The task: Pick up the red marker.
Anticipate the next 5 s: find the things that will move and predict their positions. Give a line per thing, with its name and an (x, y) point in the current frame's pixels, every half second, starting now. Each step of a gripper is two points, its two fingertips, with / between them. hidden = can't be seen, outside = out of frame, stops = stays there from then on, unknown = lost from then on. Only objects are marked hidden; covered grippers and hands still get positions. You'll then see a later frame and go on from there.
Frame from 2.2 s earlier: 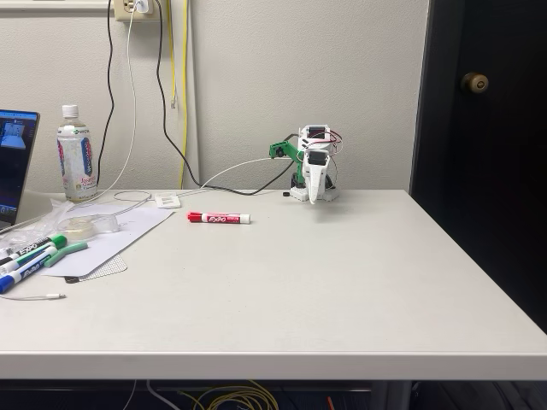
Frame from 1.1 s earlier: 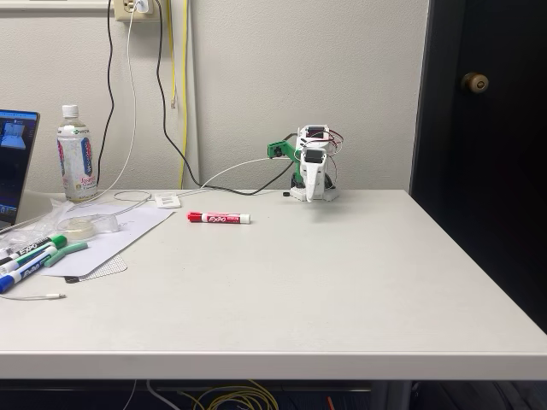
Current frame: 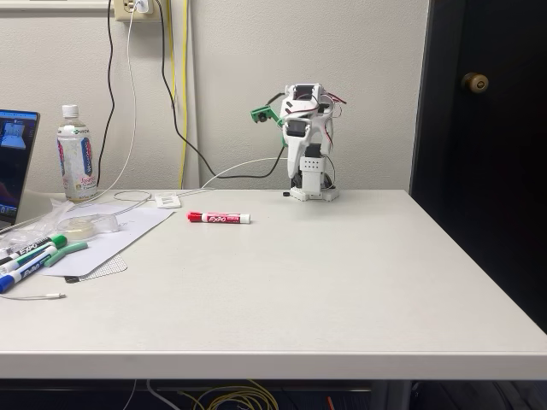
white robot gripper: (290, 178)/(291, 176) (265, 171)/(267, 169) (239, 169)/(242, 167) (226, 171)/(228, 169) (221, 170)/(223, 168) (216, 169)/(218, 167) (213, 170)/(216, 169) (215, 176)/(217, 174) (216, 183)/(220, 181) (217, 189)/(222, 186) (218, 197)/(224, 193)

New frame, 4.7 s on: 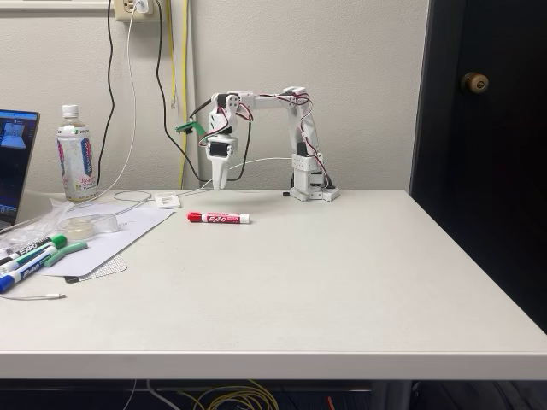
white robot gripper: (216, 190)/(222, 188) (219, 201)/(225, 196) (221, 211)/(227, 205) (223, 213)/(228, 207) (225, 211)/(229, 206) (224, 209)/(229, 203) (214, 206)/(219, 201) (204, 209)/(212, 203) (200, 214)/(209, 206) (201, 221)/(210, 212) (202, 224)/(211, 215)

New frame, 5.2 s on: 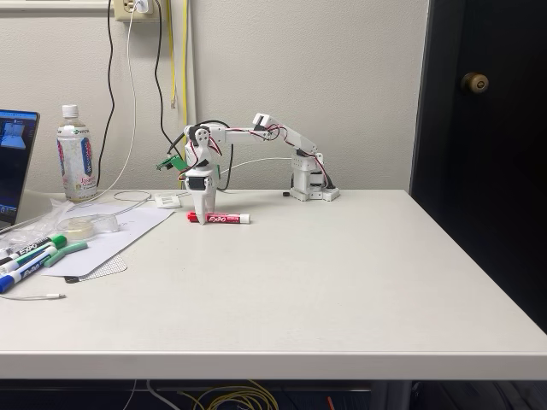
red Expo marker: (219, 218) (220, 216) (220, 216) (220, 210) (220, 199) (228, 183) (251, 170) (283, 168) (299, 164) (310, 158) (315, 154)
white robot gripper: (203, 225)/(211, 215) (206, 221)/(211, 215) (207, 221)/(211, 215) (208, 212)/(212, 207) (209, 196)/(214, 191) (221, 176)/(226, 172) (248, 162)/(252, 158) (281, 158)/(284, 155) (297, 153)/(299, 152) (307, 147)/(308, 149) (312, 143)/(312, 147)

